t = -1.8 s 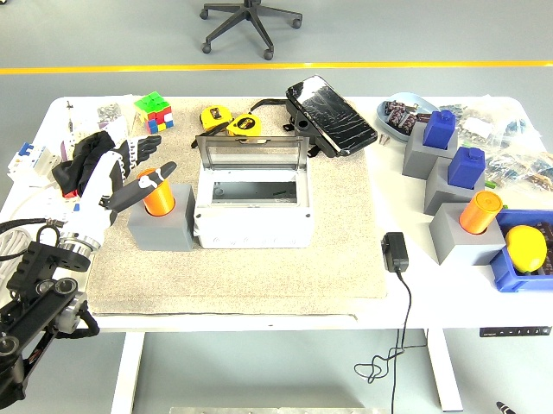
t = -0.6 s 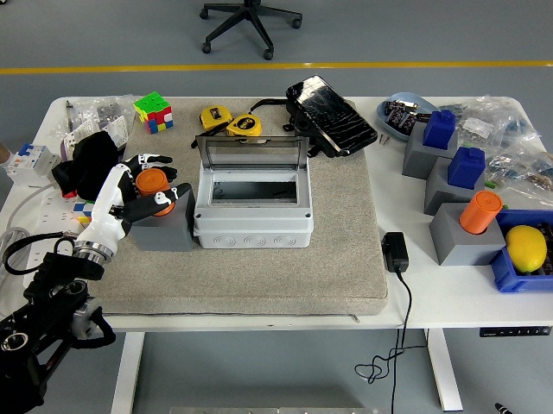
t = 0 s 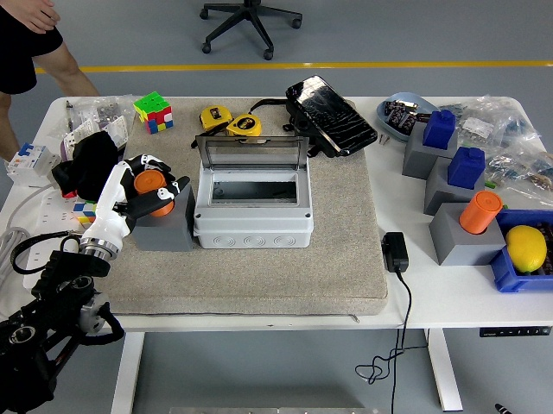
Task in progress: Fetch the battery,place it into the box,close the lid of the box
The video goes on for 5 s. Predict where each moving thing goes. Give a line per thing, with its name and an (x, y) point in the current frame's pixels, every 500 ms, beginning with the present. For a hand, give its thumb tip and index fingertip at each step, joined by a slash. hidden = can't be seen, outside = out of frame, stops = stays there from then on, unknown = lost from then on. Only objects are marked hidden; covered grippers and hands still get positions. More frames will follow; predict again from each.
orange cylindrical battery: (155, 193) (159, 194) (168, 181) (207, 170) (248, 176) (265, 182) (270, 185) hidden (245, 195) stops
left robot hand: (188, 179)/(169, 169) (188, 172)/(172, 174) (200, 158)/(185, 164) (246, 164)/(229, 158) (278, 188)/(271, 165) (295, 205)/(290, 167) (312, 215)/(298, 165) (310, 215)/(297, 174) (321, 209)/(313, 164) (307, 180)/(295, 139) (281, 204)/(265, 170)
human hand on the left: (54, 5)/(60, 20) (50, 39)/(49, 51) (88, 72)/(83, 82) (121, 70)/(121, 76) (142, 57)/(144, 60) (146, 58)/(146, 62) (136, 65)/(133, 70) (137, 67)/(134, 73) (139, 69)/(136, 74) stops
human hand on the right: outside outside outside (249, 80)/(257, 97) (236, 113)/(245, 130) (229, 135)/(238, 152) stops

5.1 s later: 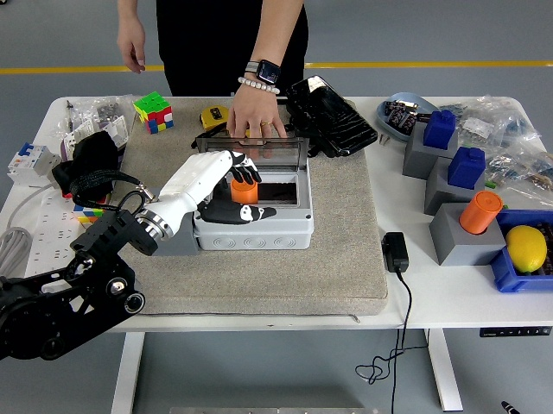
orange cylindrical battery: (245, 195) (245, 195) (252, 195) (257, 194) (258, 194) (257, 194) (247, 195) (252, 199) stops
left robot hand: (276, 211)/(259, 179) (272, 213)/(256, 182) (288, 216)/(272, 186) (318, 221)/(304, 190) (312, 216)/(297, 186) (293, 211)/(278, 182) (273, 211)/(257, 183) (267, 206)/(251, 177) (277, 154)/(260, 122) (276, 156)/(258, 120) (279, 178)/(260, 146)

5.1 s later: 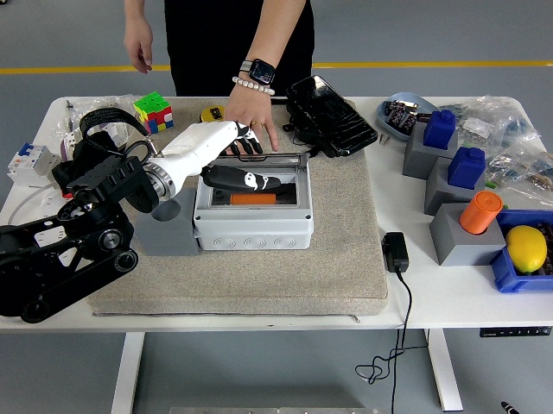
tinted transparent box lid: (253, 160) (253, 179) (253, 186) stops
left robot hand: (280, 182)/(261, 152) (288, 204)/(270, 176) (277, 186)/(264, 159) (203, 117)/(199, 98) (148, 92)/(149, 78) (124, 86)/(125, 73) (116, 82)/(118, 70) stops
human hand on the left: (149, 66)/(146, 72) (150, 51)/(146, 57) (112, 22)/(110, 28) outside outside outside outside outside outside outside outside
human hand on the right: (227, 132)/(229, 150) (222, 130)/(227, 145) (206, 121)/(220, 134) outside outside outside outside outside outside outside outside

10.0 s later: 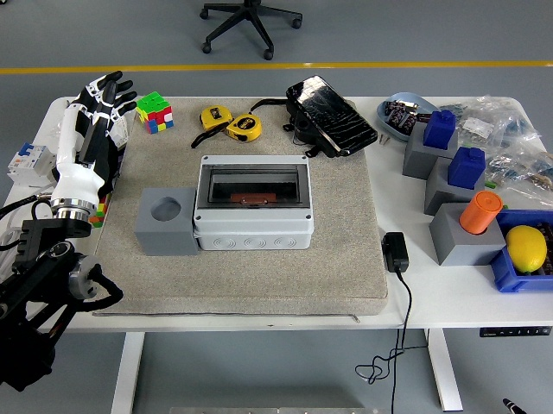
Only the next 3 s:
left robot hand: (112, 82)/(121, 73) (106, 80)/(115, 71) (104, 82)/(113, 73) stops

